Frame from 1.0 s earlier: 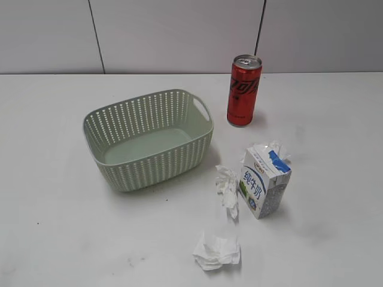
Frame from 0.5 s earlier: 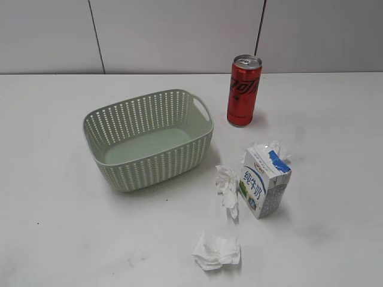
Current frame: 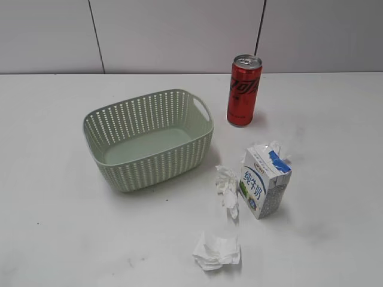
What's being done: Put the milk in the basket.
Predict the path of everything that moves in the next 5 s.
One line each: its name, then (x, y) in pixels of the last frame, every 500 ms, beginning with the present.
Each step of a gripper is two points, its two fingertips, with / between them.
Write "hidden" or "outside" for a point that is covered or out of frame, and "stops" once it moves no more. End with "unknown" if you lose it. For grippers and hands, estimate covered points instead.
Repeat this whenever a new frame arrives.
white and blue milk carton: (265, 182) (265, 182) (265, 182) (265, 182) (265, 182) (265, 182) (264, 184) (237, 157) (202, 121) (171, 94) (167, 133)
robot's right gripper: outside outside outside (305, 124)/(345, 114) (252, 142)/(287, 128) (237, 178)/(266, 165) (239, 180)/(257, 173) (246, 166)/(263, 157) (209, 58)/(228, 52) (148, 91)/(165, 83) (149, 130)/(164, 121)

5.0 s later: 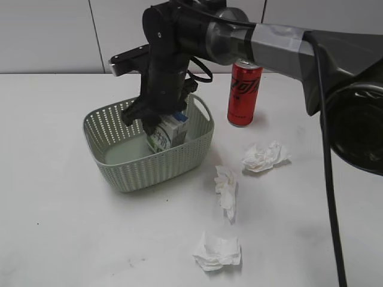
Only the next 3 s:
robot's right gripper: (149, 131)/(164, 122) (140, 123)/(168, 108) (200, 4)/outside (364, 33)/outside outside outside outside

